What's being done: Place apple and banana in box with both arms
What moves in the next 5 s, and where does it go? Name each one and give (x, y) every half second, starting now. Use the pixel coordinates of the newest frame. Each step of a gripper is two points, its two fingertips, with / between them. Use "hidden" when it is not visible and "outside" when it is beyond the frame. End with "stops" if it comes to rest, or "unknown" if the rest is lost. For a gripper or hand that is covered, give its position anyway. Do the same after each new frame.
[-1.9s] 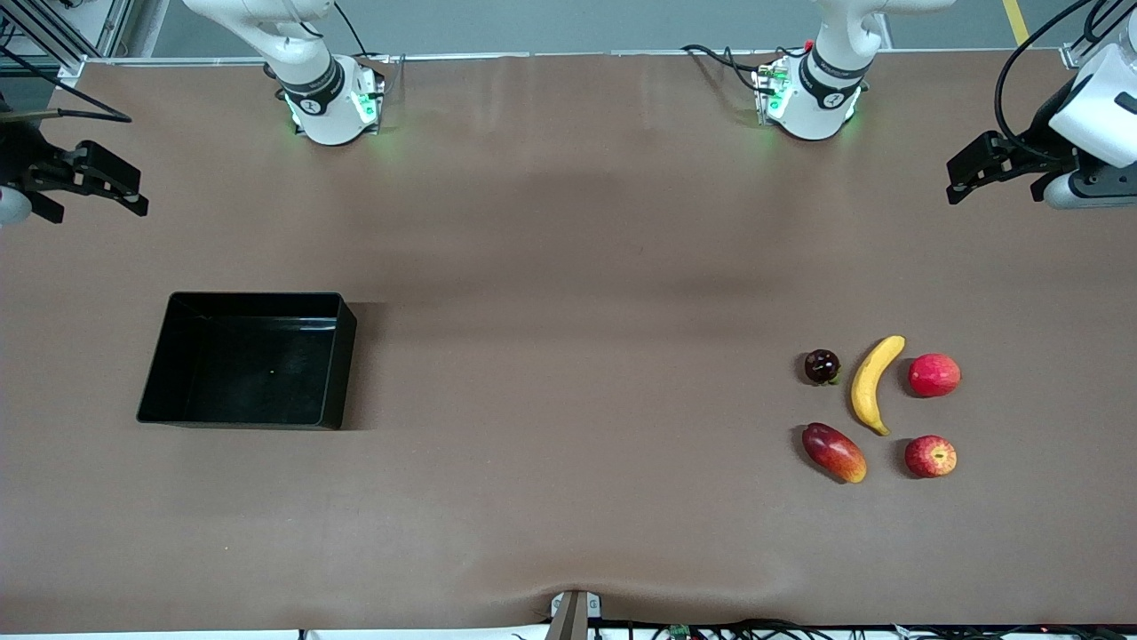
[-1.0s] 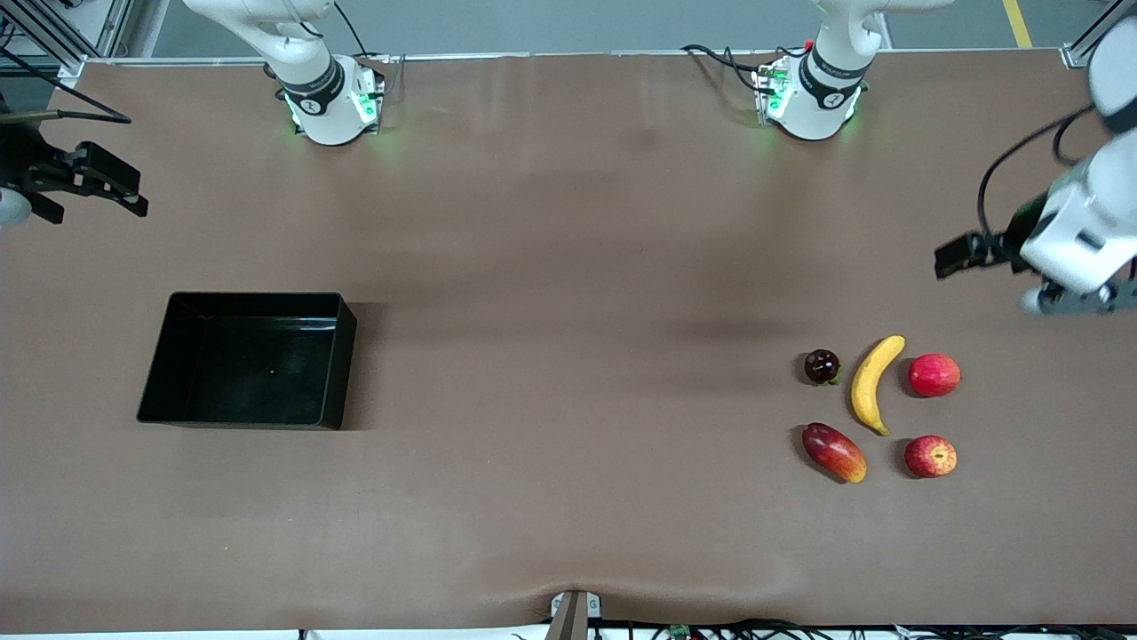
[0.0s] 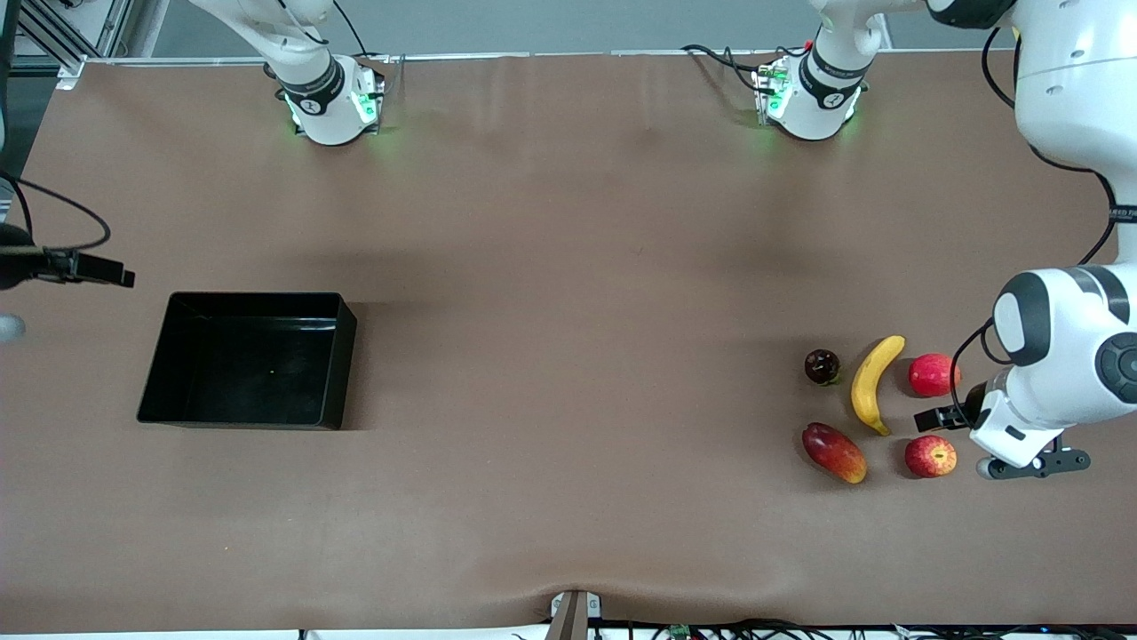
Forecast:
black box: (247, 361) (247, 361) (247, 361) (247, 361) (252, 356) (271, 349) (370, 354) (482, 359) (547, 337) (577, 337) (585, 340)
red-yellow apple: (931, 457) (931, 457) (931, 457) (931, 457) (931, 457) (936, 459) (959, 439) (933, 388) (876, 327) (787, 302) (707, 298)
robot's left gripper: (923, 427)/(978, 419) (929, 449)/(982, 444) (917, 450)/(972, 455) (911, 444)/(966, 462) (906, 454)/(959, 470) (918, 462)/(957, 473) (946, 450)/(989, 462) (910, 390)/(954, 398) (853, 329)/(896, 332) (775, 303)/(816, 303) (677, 299)/(715, 298)
robot's right gripper: (68, 278)/(130, 281) (91, 336)/(146, 340) (121, 364)/(167, 366) (145, 361)/(169, 361) (165, 355)/(168, 355) (179, 351)/(181, 351) (271, 361)/(274, 360) (394, 355)/(397, 355) (457, 335)/(460, 335) (496, 334)/(498, 334) (468, 339)/(500, 340)

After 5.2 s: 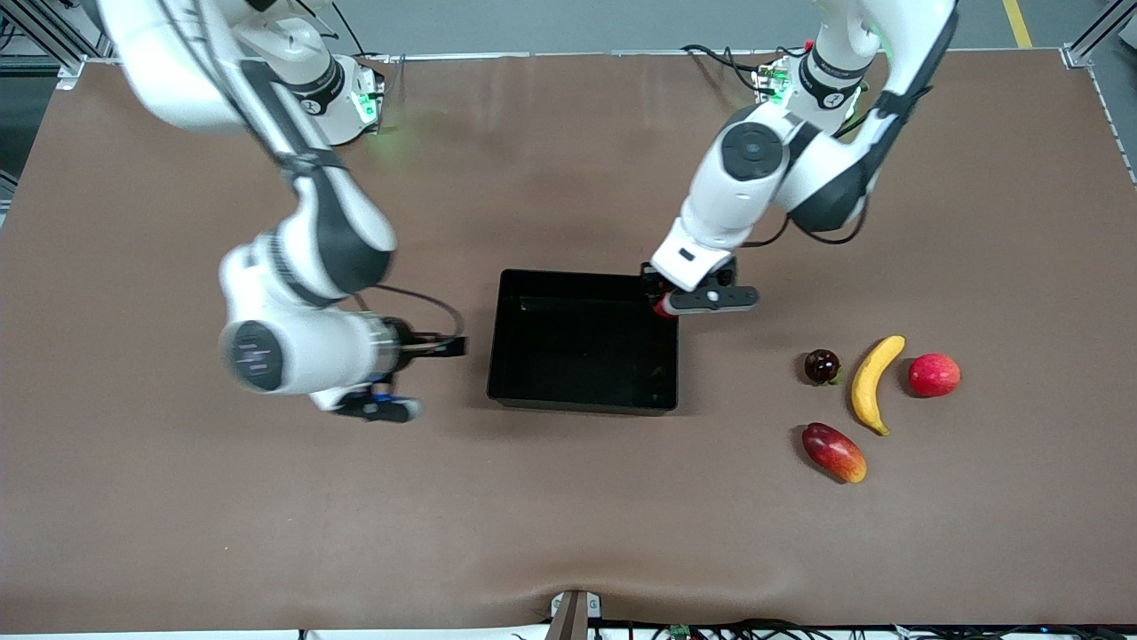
red-yellow apple: (672, 299) (644, 311) (635, 318) (629, 323) (618, 317) stops
robot's left gripper: (653, 301)/(689, 299) (621, 313)/(656, 310) (622, 322)/(655, 321) (614, 327)/(647, 325) (600, 320)/(633, 318) (601, 321)/(641, 317) (596, 336)/(644, 329) (673, 370)/(728, 359) (793, 380)/(851, 373) (837, 374)/(892, 379) (867, 370)/(917, 388)
robot's right gripper: (409, 338)/(458, 342) (250, 318)/(304, 331) (113, 256)/(183, 272) (89, 248)/(163, 256) (61, 251)/(134, 260) (48, 246)/(123, 251) (39, 196)/(111, 191) (56, 186)/(132, 181) (42, 194)/(120, 190) stops

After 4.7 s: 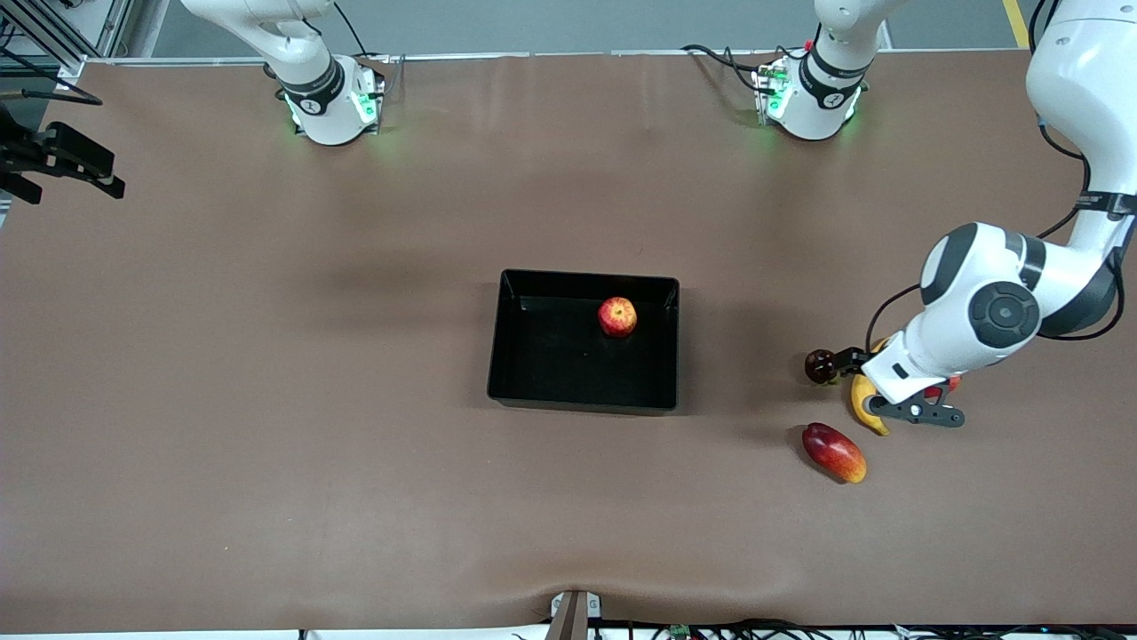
yellow banana: (872, 382) (872, 382) (872, 382) (872, 382) (880, 391) (885, 392) (823, 374) (729, 350) (643, 334) (592, 330) (573, 332)
robot's left gripper: (845, 372)/(899, 381) (861, 371)/(909, 391) (856, 371)/(900, 392) (849, 375)/(884, 390) (860, 384)/(877, 392) (871, 387)/(890, 396) (832, 371)/(853, 379) (704, 339)/(726, 345) (621, 328)/(642, 331) (560, 337)/(580, 339) (531, 334)/(550, 336)

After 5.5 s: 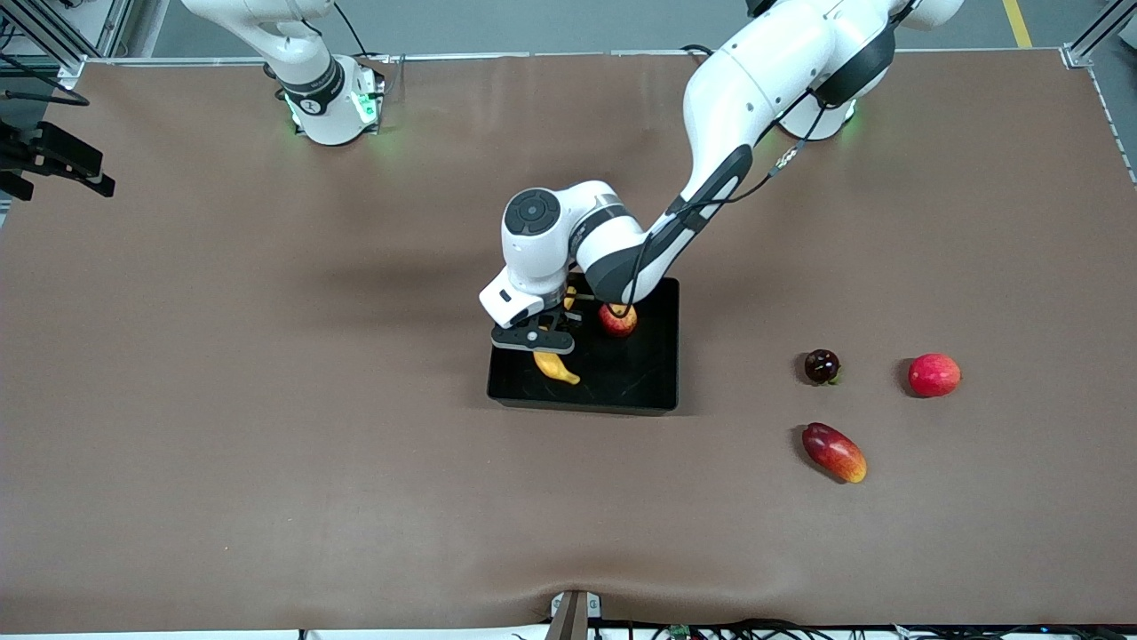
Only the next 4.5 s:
robot's left gripper: (532, 339)/(550, 341) (534, 344)/(552, 346) (530, 345)/(561, 349) (542, 352)/(595, 352) (640, 361)/(703, 349) (779, 345)/(853, 330) (874, 330)/(955, 318) (970, 263)/(1056, 254) (973, 207)/(1053, 199) (956, 194)/(1032, 188)

